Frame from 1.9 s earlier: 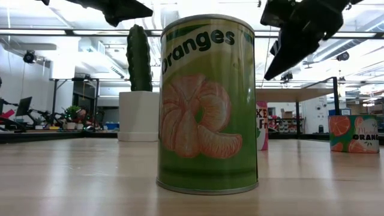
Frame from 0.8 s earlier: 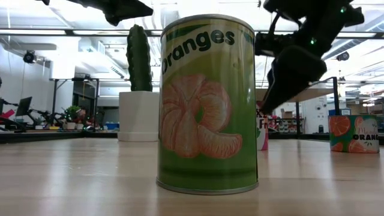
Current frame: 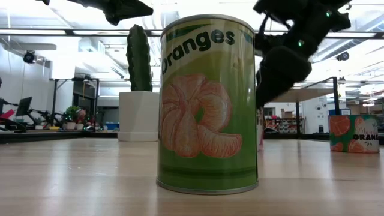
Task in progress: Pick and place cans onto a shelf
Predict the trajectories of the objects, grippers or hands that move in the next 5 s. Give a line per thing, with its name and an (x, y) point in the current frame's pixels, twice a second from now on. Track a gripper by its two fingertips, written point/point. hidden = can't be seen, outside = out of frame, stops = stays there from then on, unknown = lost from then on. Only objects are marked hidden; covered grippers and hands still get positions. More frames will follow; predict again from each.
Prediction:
white and pink mixed fruit can: (245, 122) (245, 64) (252, 61) (255, 70) (255, 72) (255, 73) (255, 73) (272, 74) (286, 74) (290, 74) (290, 74)
robot's left gripper: (152, 11)/(152, 11) (154, 18)/(154, 18) (157, 20)/(157, 20) stops
robot's right gripper: (248, 105)/(247, 105) (248, 46)/(248, 52) (256, 49)/(258, 51) (257, 61)/(259, 62) (254, 61)/(258, 62) (253, 48)/(256, 49) (253, 61)/(253, 61) (270, 66)/(270, 66) (287, 65)/(287, 65) (281, 45)/(281, 45) (274, 20)/(274, 20)

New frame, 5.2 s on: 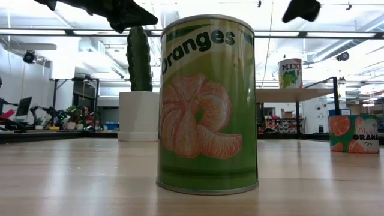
short mandarin orange can: (354, 134) (354, 134) (354, 134) (354, 134) (354, 134) (344, 125) (288, 78) (253, 56) (252, 68) (251, 75) (249, 78)
robot's right gripper: (284, 18)/(284, 18) (343, 77)/(343, 77) (347, 87)/(352, 91) (335, 98)/(352, 104) (341, 111)/(358, 113) (349, 128)/(360, 125) (292, 78)/(302, 87) (247, 50)/(253, 53) (248, 65)/(253, 66) (249, 74)/(254, 75) (246, 74)/(253, 75)

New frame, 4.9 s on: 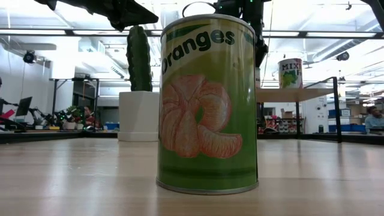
robot's left gripper: (157, 19)/(157, 19) (157, 19)/(157, 18) (157, 18)/(157, 18) (152, 20)/(152, 20) (108, 26)/(108, 26) (21, 34)/(24, 30) outside outside outside outside (93, 7)/outside
robot's right gripper: (246, 74)/(253, 75) (245, 66)/(251, 68) (243, 56)/(245, 57) (220, 0)/(220, 1) outside (230, 1)/(230, 2) (231, 3)/(230, 4) (231, 5)/(231, 6) (232, 8)/(232, 8) (233, 10)/(233, 10) (244, 14)/(243, 15)

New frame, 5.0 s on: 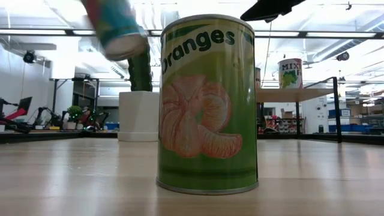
robot's left gripper: (93, 7)/outside (179, 28)/(189, 17) (195, 44)/(202, 39) (204, 39)/(201, 41) (202, 44)/(203, 45) (208, 52)/(210, 52) (209, 52)/(211, 53) (210, 50)/(213, 51) (214, 31)/(208, 19) (187, 25)/(186, 19) (175, 25)/(179, 19)
robot's right gripper: (244, 14)/(243, 15) outside (264, 1)/(263, 2) (263, 0)/(262, 1) (263, 0)/(262, 1) (263, 1)/(262, 1) (263, 2)/(262, 3) (263, 2)/(262, 3) (262, 3)/(262, 4) (257, 5)/(257, 6) (235, 25)/(235, 25)

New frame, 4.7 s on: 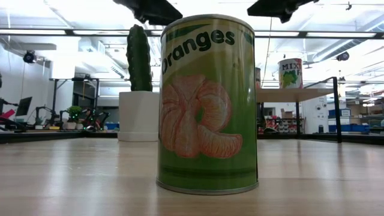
robot's left gripper: (179, 22)/(180, 16) (176, 30)/(179, 25) (177, 27)/(178, 25) stops
robot's right gripper: (249, 9)/(249, 10) (234, 38)/(234, 38) (225, 43)/(225, 43) (212, 52)/(212, 52) (218, 41)/(218, 41) (224, 45)/(224, 45) (235, 52)/(235, 52) (232, 56)/(232, 56) (223, 60)/(223, 60) (227, 53)/(227, 53) (224, 62)/(224, 62)

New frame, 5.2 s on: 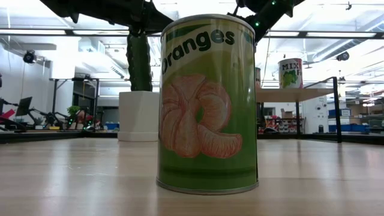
tall green oranges can: (208, 105) (208, 105) (208, 105) (208, 105) (208, 105) (208, 105) (208, 105) (208, 105) (208, 105) (214, 77) (223, 42)
robot's left gripper: (178, 25)/(178, 25) (178, 25)/(178, 25) (178, 25)/(178, 25) (177, 29)/(177, 29) (176, 18)/(176, 18) (175, 19)/(175, 19) (175, 17)/(175, 17) (176, 11)/(176, 11) stops
robot's right gripper: (225, 62)/(225, 62) (220, 58)/(220, 58) (219, 58)/(219, 58) (223, 41)/(223, 41) (224, 8)/(224, 8) outside (219, 3)/(217, 6) outside/(201, 33) (253, 28)/(210, 64) (246, 33)/(200, 78) (242, 35)/(204, 69)

